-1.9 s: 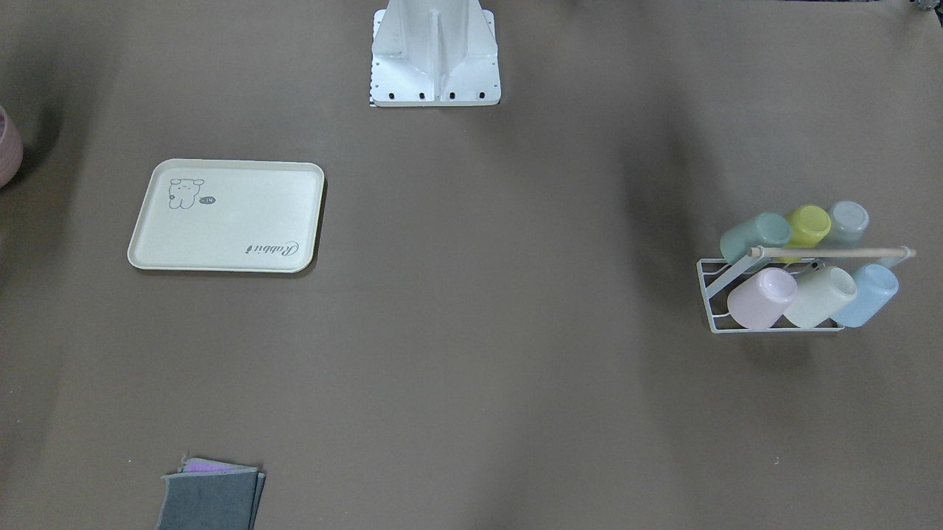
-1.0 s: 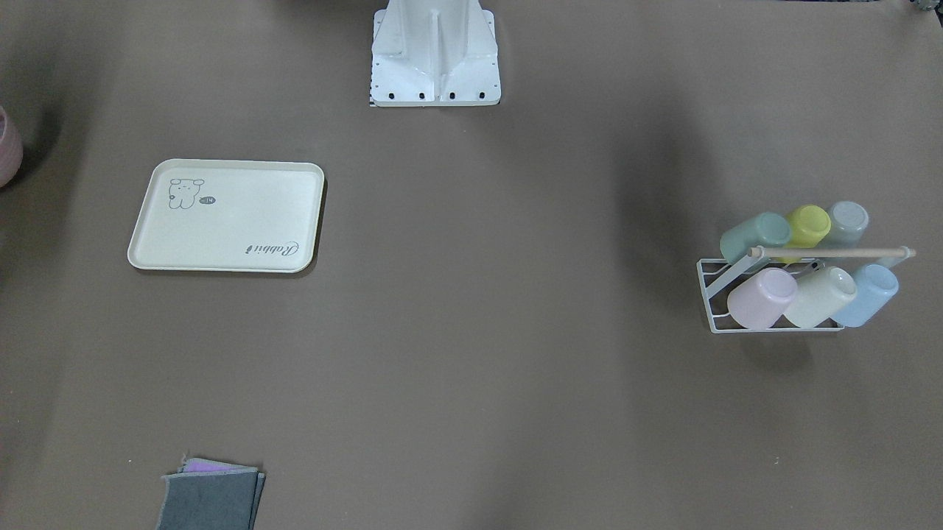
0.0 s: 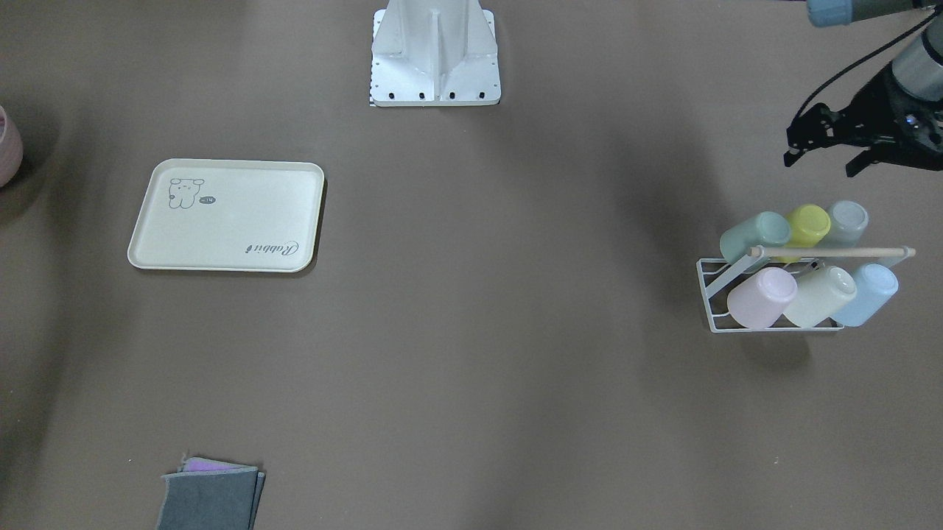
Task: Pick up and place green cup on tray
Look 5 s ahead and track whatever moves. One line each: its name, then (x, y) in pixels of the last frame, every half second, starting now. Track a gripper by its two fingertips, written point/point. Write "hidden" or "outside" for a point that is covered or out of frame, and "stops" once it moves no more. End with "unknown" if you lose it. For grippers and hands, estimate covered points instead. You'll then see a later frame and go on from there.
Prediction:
robot's left gripper: (857, 175)/(798, 165) (774, 152)/(718, 139) (722, 137)/(668, 126) (690, 128)/(638, 121) (672, 127)/(621, 123) (673, 122)/(623, 116) (704, 115)/(654, 109) (736, 124)/(687, 118) (760, 130)/(712, 130) (780, 134)/(736, 139) (774, 139)/(749, 143)
robot's right gripper: outside outside (65, 227)/(0, 227) (95, 212)/(36, 211) (121, 213)/(65, 212) (131, 226)/(81, 226) (142, 228)/(96, 227) (150, 226)/(114, 226) (144, 224)/(116, 224) (139, 222)/(116, 222) (135, 223)/(120, 222)

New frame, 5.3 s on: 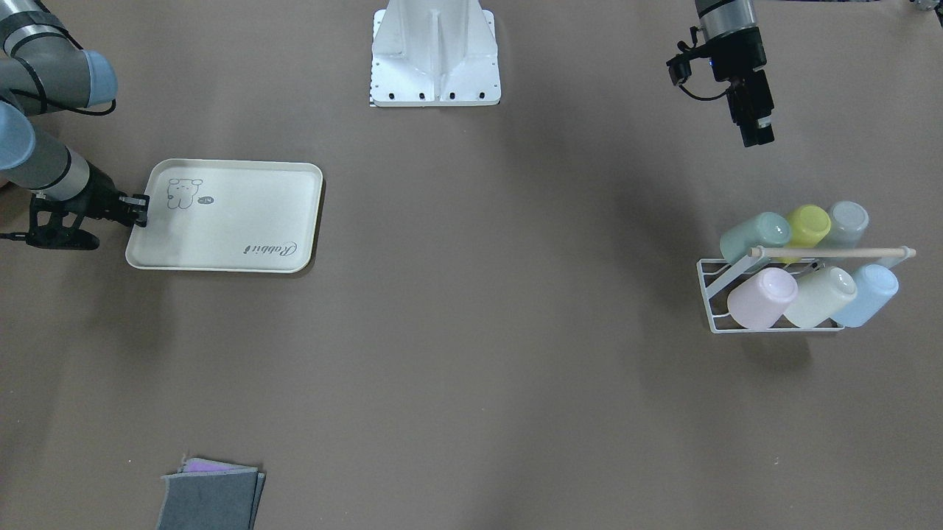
white rectangular tray: (224, 216) (224, 216) (225, 216) (239, 213) (246, 208) (265, 209) (294, 213) (336, 218) (396, 224) (456, 229) (479, 234)
robot's left gripper: (768, 145)/(753, 147) (758, 149)/(765, 151) (740, 157)/(762, 155) (715, 170)/(744, 165) (705, 174)/(739, 168) (716, 182)/(751, 177) (728, 190)/(762, 184) (720, 201)/(754, 194) (722, 206)/(756, 199) (725, 210)/(758, 203) (724, 222)/(756, 214)
robot's right gripper: (135, 223)/(121, 223) (132, 224)/(128, 224) (134, 224)/(130, 224) (143, 219)/(140, 219) (150, 209)/(147, 209) (146, 203)/(143, 203) (169, 209)/(166, 209) (248, 234)/(245, 234) (320, 235)/(317, 236) (370, 240)/(367, 241) (401, 238)/(398, 239)

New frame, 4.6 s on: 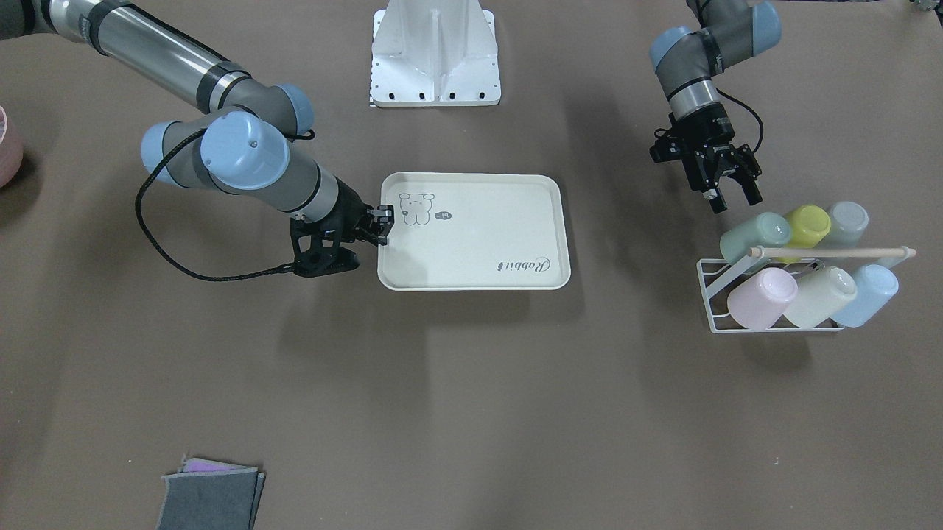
white rectangular tray: (473, 231) (481, 235) (489, 240) stops
robot's left gripper: (724, 212)/(757, 205) (726, 224)/(757, 216) (733, 230)/(764, 221) (729, 237)/(760, 227) (733, 243)/(765, 231) (734, 246)/(768, 233) (733, 251)/(768, 237) (738, 255)/(772, 241) (736, 259)/(766, 247) (734, 257)/(759, 248) (737, 251)/(763, 242)
robot's right gripper: (380, 241)/(377, 242) (405, 238)/(402, 239) (403, 247)/(400, 247) (411, 245)/(393, 249) (384, 251)/(336, 260) (273, 264)/(222, 280) (151, 253)/(96, 272) outside outside outside outside

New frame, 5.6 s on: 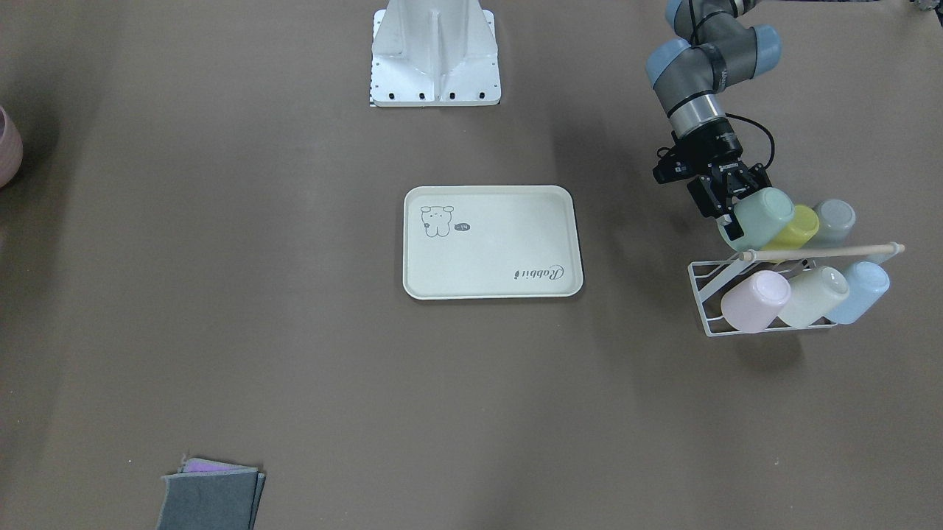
green cup: (754, 219) (759, 206) (763, 192) (758, 185) (745, 185) (728, 183) (710, 179) (688, 177) (647, 187) (606, 196) (570, 206)
robot's left gripper: (741, 240)/(771, 231) (747, 229)/(778, 221) (748, 213)/(781, 209) (744, 197)/(768, 200) (740, 194)/(734, 205) (738, 191)/(717, 203) (731, 187)/(697, 198) (714, 186)/(673, 193) (674, 192)/(634, 196) (615, 211)/(577, 212) (589, 220)/(551, 220)

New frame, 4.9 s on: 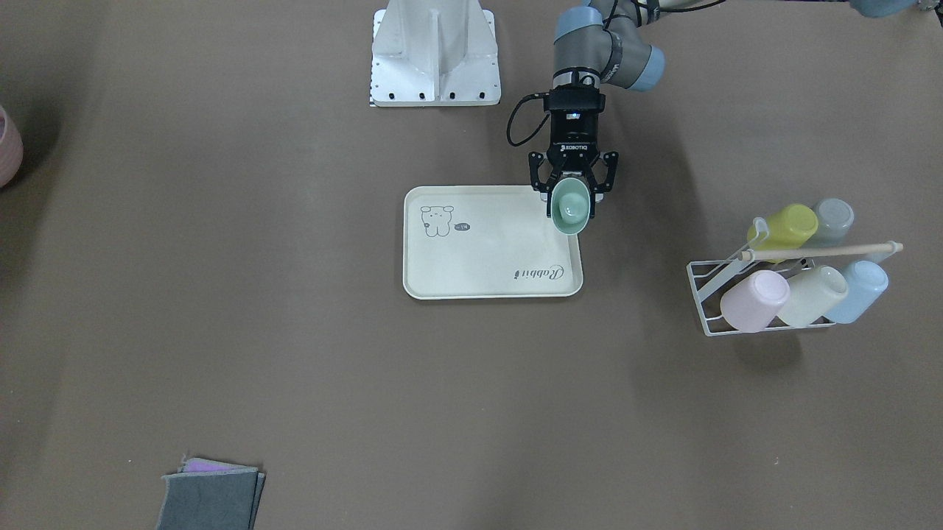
green cup: (572, 205) (560, 213) (531, 228) (508, 241) stops
robot's left gripper: (591, 219)/(552, 218) (581, 227)/(543, 227) (547, 242)/(509, 242) (523, 257)/(485, 259) (520, 261)/(481, 263) (521, 261)/(481, 264) (522, 261)/(480, 263) (522, 259)/(477, 261) (520, 256)/(475, 257) (520, 251)/(476, 251) (523, 251)/(479, 250)

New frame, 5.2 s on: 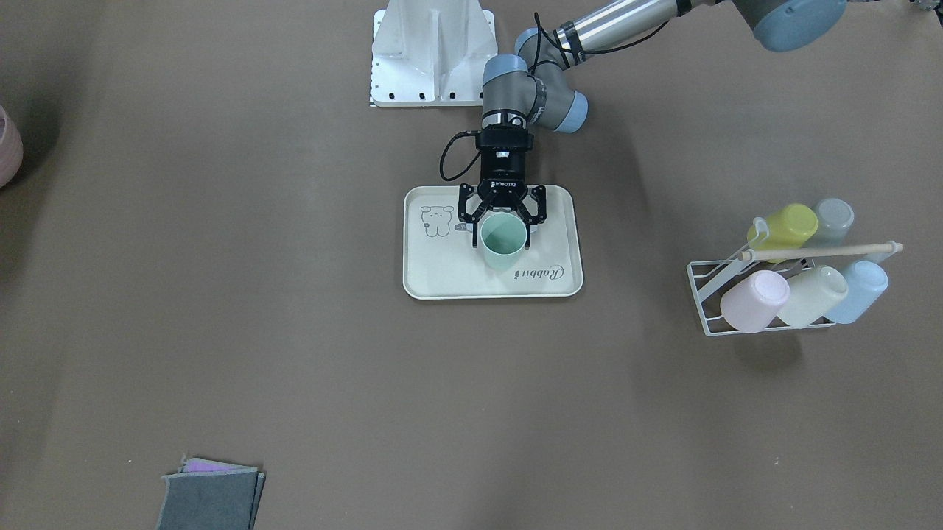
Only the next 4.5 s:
robot's left gripper: (524, 250)/(477, 249) (526, 244)/(474, 242) (542, 230)/(487, 226) (594, 195)/(534, 188) (688, 207)/(625, 197) (849, 238)/(783, 231) outside/(925, 221) outside outside outside

